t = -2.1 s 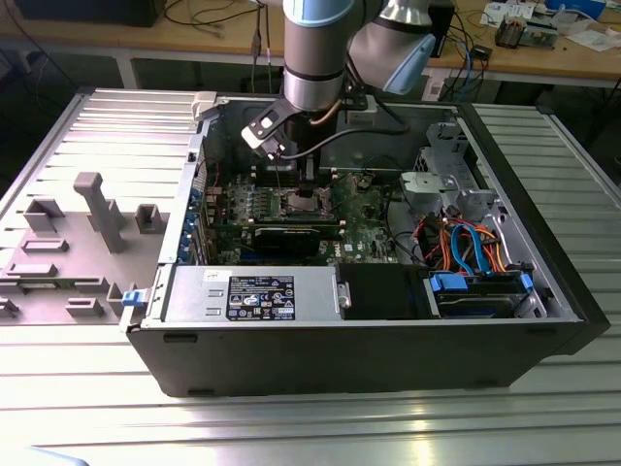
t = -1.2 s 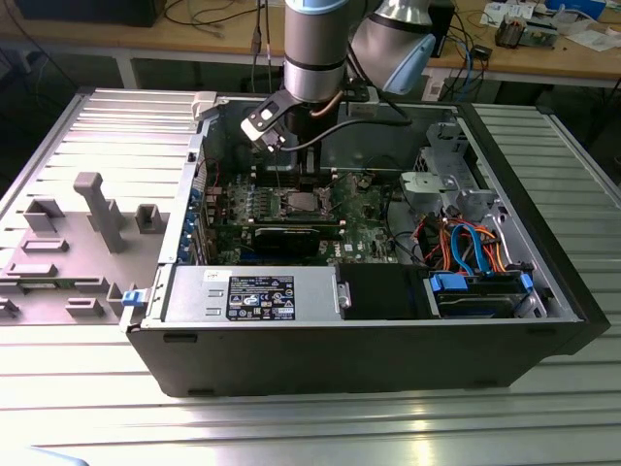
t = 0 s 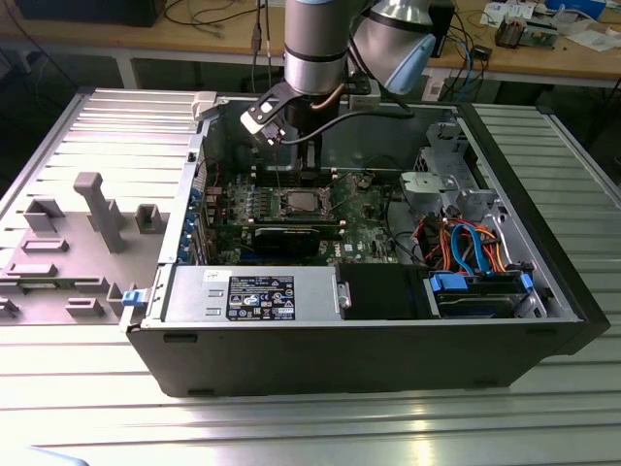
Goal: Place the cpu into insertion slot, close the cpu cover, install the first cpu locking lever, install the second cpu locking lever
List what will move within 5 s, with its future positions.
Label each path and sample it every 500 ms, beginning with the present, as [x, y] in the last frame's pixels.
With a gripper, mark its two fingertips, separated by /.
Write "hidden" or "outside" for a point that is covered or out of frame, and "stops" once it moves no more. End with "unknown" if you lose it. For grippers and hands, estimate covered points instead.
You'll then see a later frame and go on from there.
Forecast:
gripper: [306, 184]/[306, 184] [306, 180]/[306, 180] [306, 175]/[306, 175] [307, 173]/[307, 172] [307, 173]/[307, 172] [309, 173]/[309, 172] [313, 173]/[313, 172] stops

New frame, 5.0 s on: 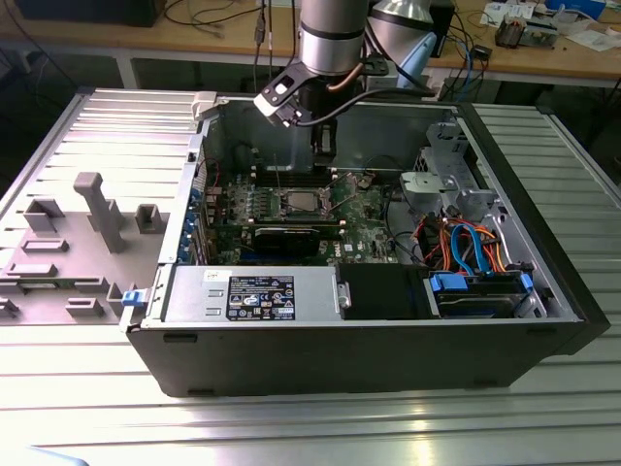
gripper: [318, 173]/[318, 172] [319, 173]/[319, 172] [319, 173]/[319, 172] [320, 173]/[320, 172] [323, 173]/[323, 173] [326, 173]/[326, 173] [329, 173]/[329, 173] [331, 173]/[331, 173] [334, 173]/[334, 173] [337, 173]/[337, 172] [341, 173]/[341, 172]

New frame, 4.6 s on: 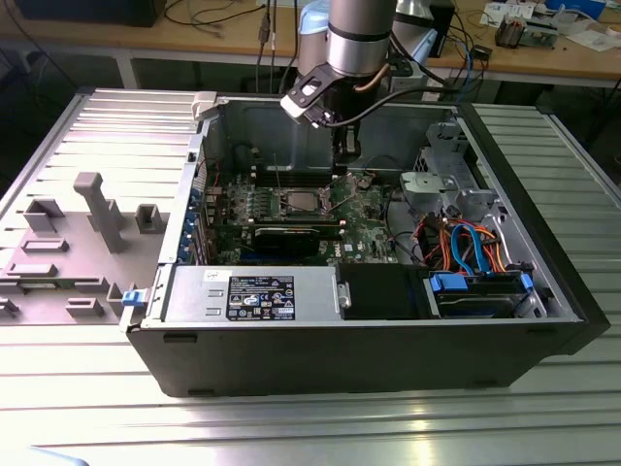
gripper: [338, 173]/[338, 172] [343, 173]/[343, 173] [348, 173]/[348, 173] [349, 173]/[348, 173] [349, 173]/[349, 173] [349, 173]/[349, 173] [351, 173]/[351, 173] [354, 173]/[354, 172] [358, 173]/[358, 173] stops

